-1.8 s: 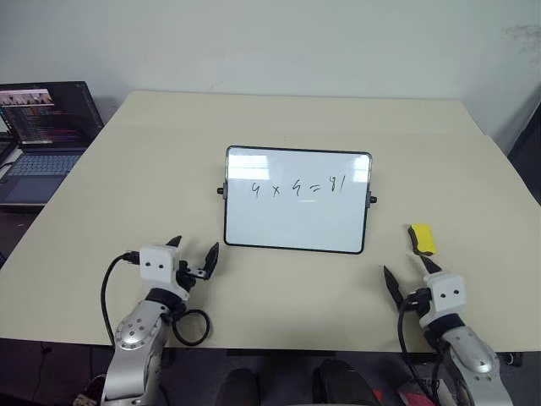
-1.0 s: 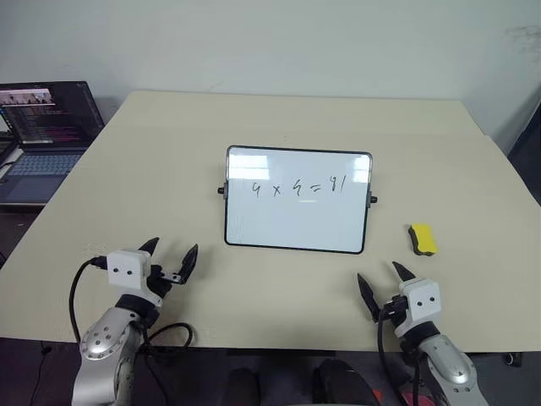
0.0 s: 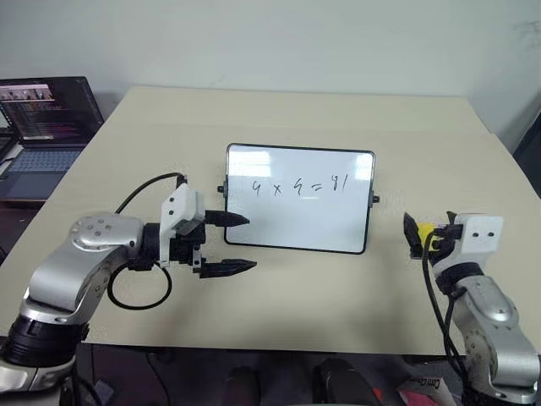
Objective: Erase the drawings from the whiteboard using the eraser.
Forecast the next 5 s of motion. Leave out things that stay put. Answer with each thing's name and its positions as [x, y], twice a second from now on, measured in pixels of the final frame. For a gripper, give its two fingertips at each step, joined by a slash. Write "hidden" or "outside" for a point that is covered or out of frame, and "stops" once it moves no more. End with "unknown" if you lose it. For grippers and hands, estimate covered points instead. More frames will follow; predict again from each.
left gripper: [249, 222]/[257, 263] [257, 226]/[263, 269] [265, 231]/[269, 275] [270, 235]/[273, 280] stops
right gripper: [405, 212]/[447, 211] [403, 219]/[444, 216] [400, 226]/[441, 221] [401, 228]/[440, 222] [404, 223]/[445, 219] [405, 226]/[445, 222] [405, 225]/[446, 222] [406, 224]/[448, 220] [405, 225]/[446, 223] [406, 226]/[447, 225] [403, 221]/[444, 223]

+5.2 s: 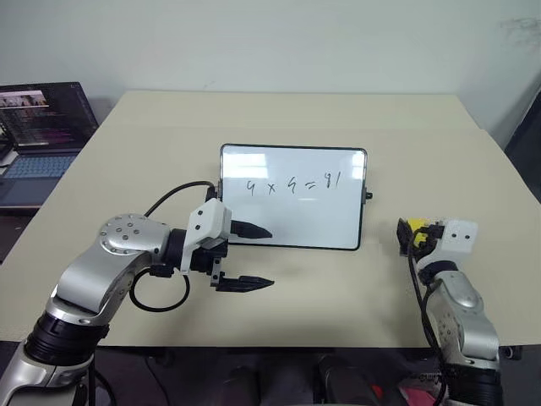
yellow and black eraser: [418, 236] [418, 234] [419, 231] [410, 214] [352, 182] [304, 180] [266, 183] [256, 199] [261, 180] [260, 187] [263, 202]
left gripper: [272, 236]/[275, 282] [272, 236]/[275, 282] [272, 233]/[276, 278] [260, 222]/[272, 262] [218, 221]/[241, 247] [208, 218]/[231, 244] [216, 213]/[238, 240] [218, 213]/[240, 241] [219, 215]/[242, 242] [222, 215]/[244, 244] [225, 217]/[245, 244]
right gripper: [400, 218]/[440, 221] [403, 223]/[438, 223] [407, 224]/[430, 224] [396, 206]/[421, 206] [337, 181]/[360, 170] [293, 183]/[310, 168] [259, 190]/[270, 173] [250, 208]/[258, 190] [254, 187]/[264, 171] [254, 195]/[264, 178] [256, 211]/[265, 192]

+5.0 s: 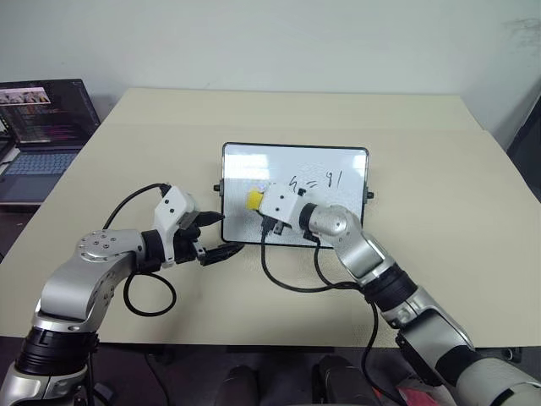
yellow and black eraser: [263, 202] [265, 202] [284, 174] [298, 195] [325, 220] [291, 168] [290, 166] [292, 164] [287, 171] [279, 181] [286, 186]
right gripper: [256, 211]/[265, 192] [255, 209]/[268, 189] [274, 179]/[289, 163] [283, 197]/[303, 182] [312, 222]/[330, 208] [278, 171]/[297, 156] [280, 171]/[297, 155] [283, 170]/[298, 153] [279, 177]/[293, 160] [272, 188]/[284, 170] [277, 191]/[291, 175]

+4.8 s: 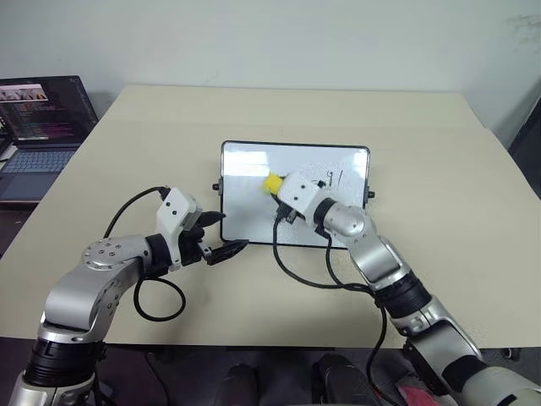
yellow and black eraser: [280, 188] [295, 183] [323, 210] [338, 194] [334, 181] [321, 197] [328, 200] [336, 194] [345, 182] [338, 198] [318, 178]
left gripper: [226, 215]/[249, 241] [227, 213]/[251, 239] [232, 207]/[256, 231] [242, 203]/[266, 228] [253, 204]/[277, 229] [254, 207]/[278, 233] [250, 211]/[274, 238] [248, 214]/[271, 240] stops
right gripper: [271, 194]/[285, 177] [285, 187]/[301, 172] [311, 211]/[329, 199] [327, 195]/[347, 184] [324, 184]/[344, 172] [311, 199]/[330, 188] [318, 202]/[338, 192] [326, 196]/[345, 186] [334, 183]/[354, 174] [327, 199]/[347, 190] [306, 180]/[326, 168]

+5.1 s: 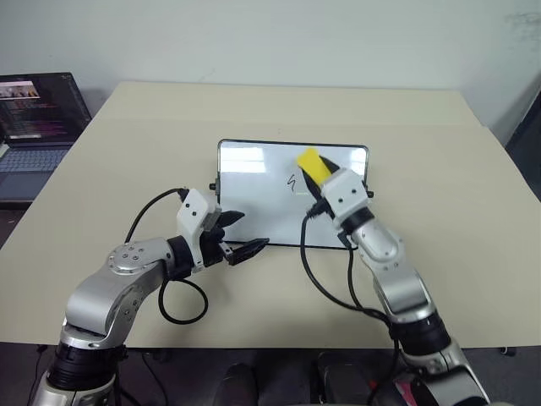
yellow and black eraser: [314, 167] [308, 179] [319, 164] [335, 152] [343, 158] [351, 171] [314, 206] [330, 196] [418, 210] [416, 227] [417, 232]
left gripper: [245, 214]/[270, 239] [248, 209]/[273, 233] [246, 212]/[271, 236] [245, 214]/[270, 239] [246, 215]/[270, 240] [250, 217]/[273, 245] [252, 217]/[275, 245] [262, 223]/[281, 256] [287, 218]/[299, 261] [299, 220]/[310, 265] [302, 221]/[312, 266]
right gripper: [302, 169]/[322, 156] [297, 182]/[315, 169] [306, 166]/[328, 153] [322, 153]/[343, 140] [331, 159]/[352, 146] [338, 171]/[359, 160] [302, 207]/[320, 195] [317, 196]/[337, 184] [404, 206]/[429, 203] [403, 224]/[427, 221] [399, 228]/[436, 224]

